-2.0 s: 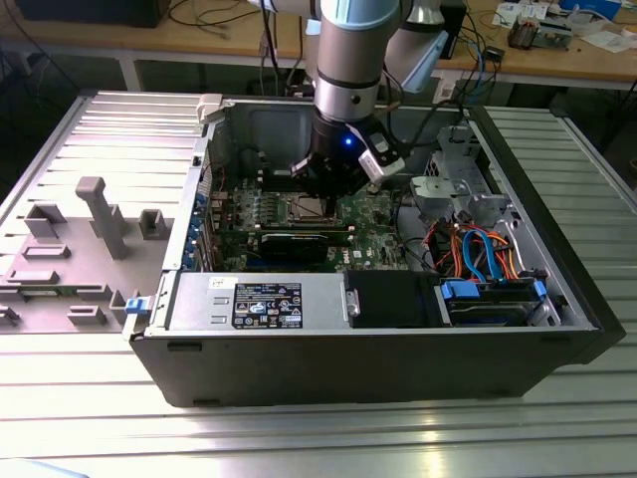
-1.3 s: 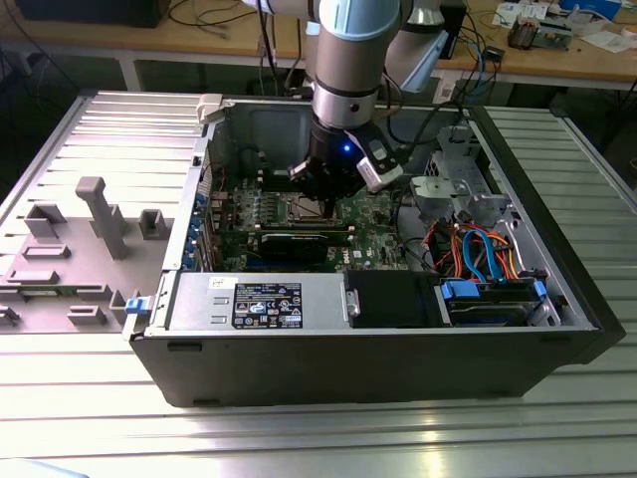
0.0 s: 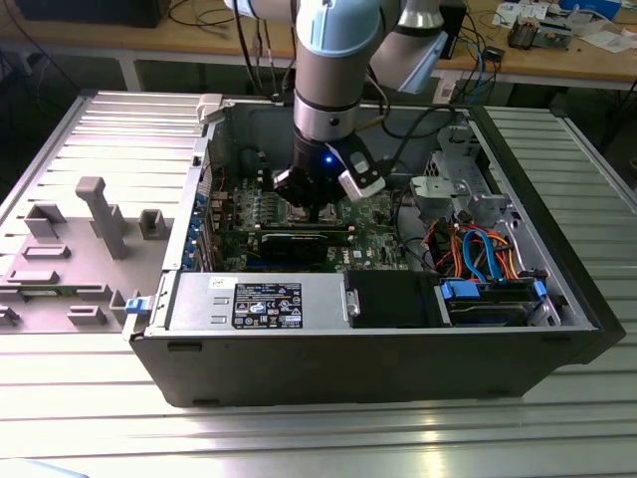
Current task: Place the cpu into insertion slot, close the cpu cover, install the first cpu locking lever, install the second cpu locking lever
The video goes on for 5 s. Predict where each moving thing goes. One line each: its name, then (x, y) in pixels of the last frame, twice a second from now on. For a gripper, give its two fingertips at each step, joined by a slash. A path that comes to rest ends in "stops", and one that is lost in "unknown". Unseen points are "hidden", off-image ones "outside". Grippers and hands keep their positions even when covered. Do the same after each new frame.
gripper: (313, 220)/(312, 220) (304, 221)/(303, 221) (287, 223)/(287, 223) stops

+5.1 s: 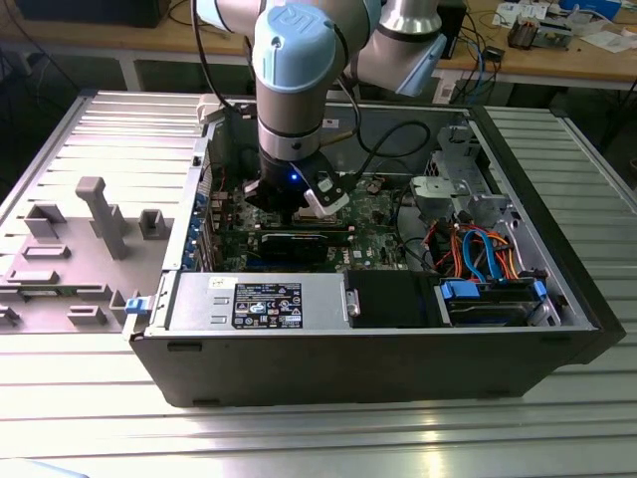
gripper: (287, 221)/(287, 221) (287, 210)/(287, 210) (287, 208)/(287, 208) (287, 214)/(287, 214) (288, 221)/(288, 221) (289, 220)/(289, 220) (289, 215)/(289, 215) (291, 214)/(290, 215) (297, 215)/(296, 215) (304, 214)/(303, 214) (311, 214)/(311, 214)

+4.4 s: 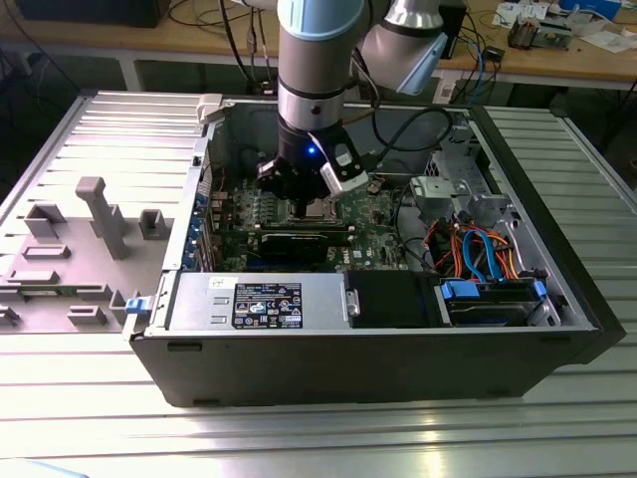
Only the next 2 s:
gripper: (303, 215)/(302, 215) (310, 214)/(309, 214) (318, 214)/(317, 214) (320, 208)/(319, 208) (319, 205)/(319, 205)

